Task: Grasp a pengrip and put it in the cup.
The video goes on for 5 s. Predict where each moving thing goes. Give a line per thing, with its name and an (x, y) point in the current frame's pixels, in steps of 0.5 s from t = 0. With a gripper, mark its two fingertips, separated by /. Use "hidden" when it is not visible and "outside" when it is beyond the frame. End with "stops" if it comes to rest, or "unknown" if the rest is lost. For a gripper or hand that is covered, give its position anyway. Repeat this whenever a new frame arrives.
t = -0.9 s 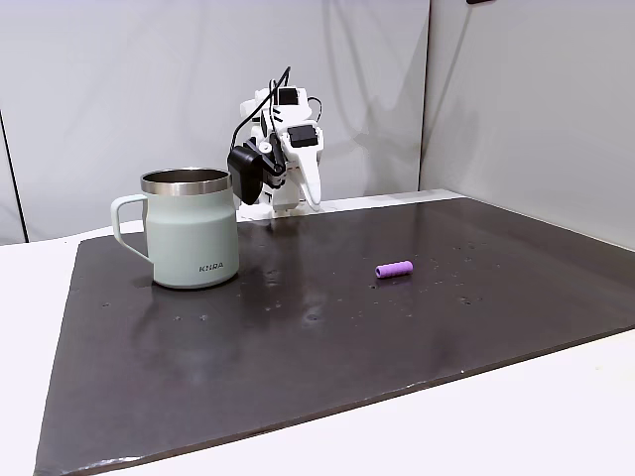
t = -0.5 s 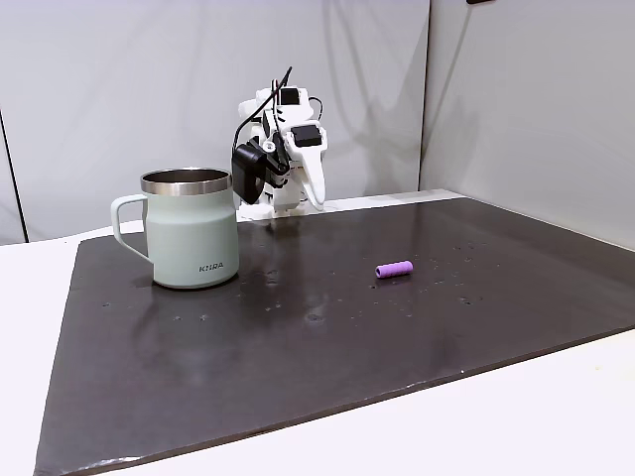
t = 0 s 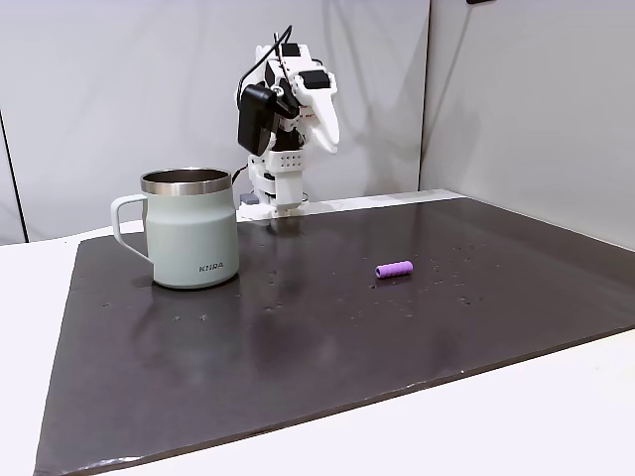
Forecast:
purple pen grip: (394, 269) (394, 269) (394, 269) (394, 269) (394, 265) (394, 256) (394, 247) (369, 211) (328, 157) (241, 103) (184, 108)
white robot gripper: (336, 144)/(333, 152) (325, 133)/(324, 140) (330, 178)/(329, 180) (334, 224)/(333, 221) (344, 251)/(343, 245) (365, 251)/(363, 245) (385, 252)/(383, 245) (368, 218)/(367, 212) (327, 161)/(326, 157) (236, 103)/(238, 102) (178, 108)/(181, 106)

